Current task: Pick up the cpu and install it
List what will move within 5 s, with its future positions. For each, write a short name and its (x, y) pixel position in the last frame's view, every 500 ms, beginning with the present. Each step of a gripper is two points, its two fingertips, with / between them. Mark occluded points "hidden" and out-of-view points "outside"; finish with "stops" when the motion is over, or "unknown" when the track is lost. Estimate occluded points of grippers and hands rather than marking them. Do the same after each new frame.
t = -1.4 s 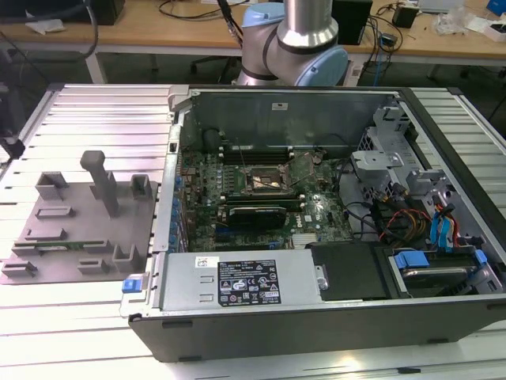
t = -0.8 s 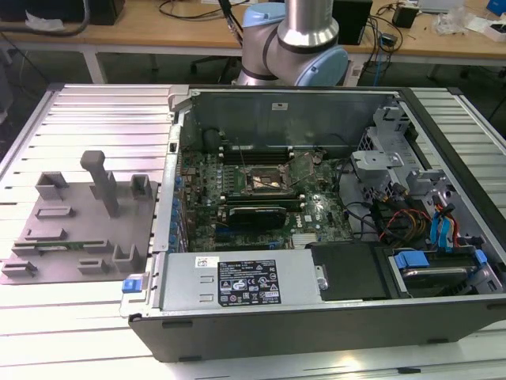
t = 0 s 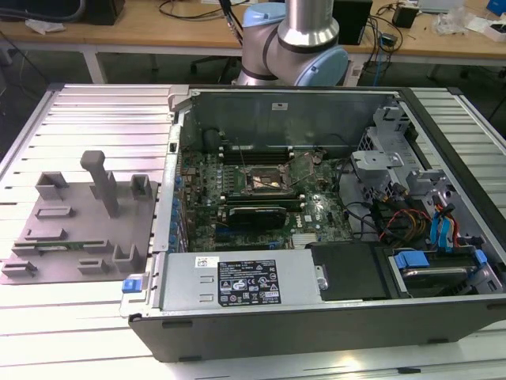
square silver CPU chip: hidden hidden hidden hidden (16, 127) (34, 127) (53, 127) (69, 127) (83, 127) (100, 126) (121, 126)
gripper: outside outside (10, 129)/outside (26, 129)/outside (42, 129)/(5, 130) (59, 129)/(23, 130) (75, 129)/(39, 130) (94, 129)/(59, 130) (108, 129)/(72, 130) (125, 129)/(90, 129) (145, 129)/(110, 129)

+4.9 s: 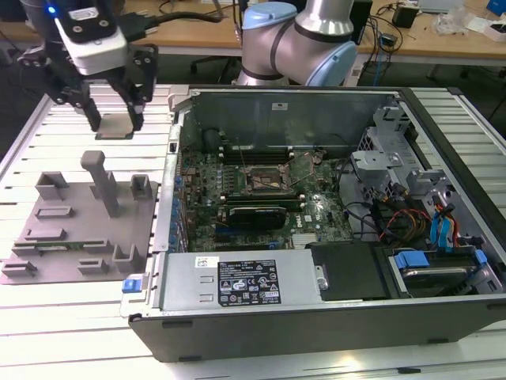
square silver CPU chip: (115, 126) (144, 126) (173, 125) (202, 125) (229, 125) (257, 125) (276, 125) (284, 125) (283, 127) (283, 129) (282, 132)
gripper: (141, 129)/(106, 129) (165, 128)/(131, 129) (194, 128)/(160, 129) (220, 128)/(187, 129) (243, 128)/(209, 129) (273, 128)/(240, 129) (291, 128)/(258, 129) (299, 128)/(266, 129) (299, 128)/(266, 129) (298, 133)/(265, 133) (296, 134)/(265, 134)

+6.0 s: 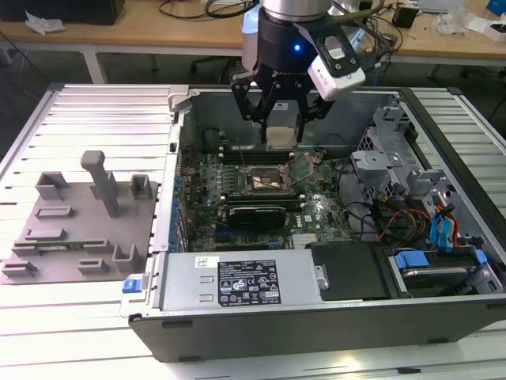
square silver CPU chip: (281, 139) (280, 141) (279, 143) (278, 145) (277, 147) (276, 147) stops
gripper: (295, 140)/(264, 141) (294, 143)/(265, 144) (293, 144)/(264, 145) (292, 148)/(263, 148) (291, 149)/(263, 150) (289, 149)/(262, 150) (288, 148)/(261, 148) stops

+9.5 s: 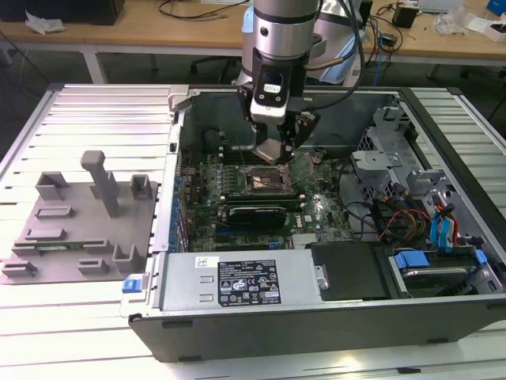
square silver CPU chip: (270, 150) (269, 151) (269, 151) (269, 152) (268, 152) (268, 153) (268, 154) (267, 157) (267, 159) stops
gripper: (283, 159)/(262, 147) (281, 160)/(264, 147) (279, 162)/(265, 147) (278, 163)/(265, 147) (276, 164)/(266, 147) (274, 164)/(267, 147) (273, 165)/(268, 148) (272, 168)/(268, 151) (272, 171)/(268, 154) stops

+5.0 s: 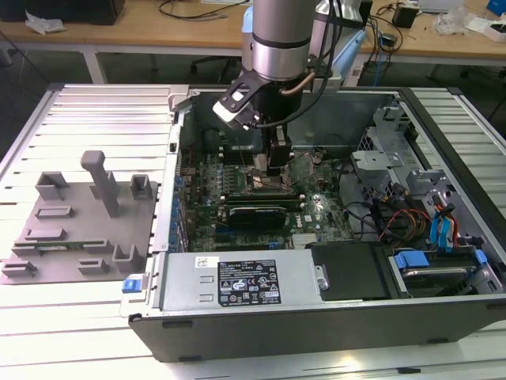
square silver CPU chip: (266, 162) (266, 164) (266, 165) (266, 166) (266, 167) (265, 173) (265, 175) stops
gripper: (272, 175)/(268, 157) (271, 176)/(267, 159) (270, 178)/(267, 161) (269, 179)/(267, 161) (271, 178)/(268, 161) (270, 182)/(267, 166) (268, 187)/(266, 170) stops

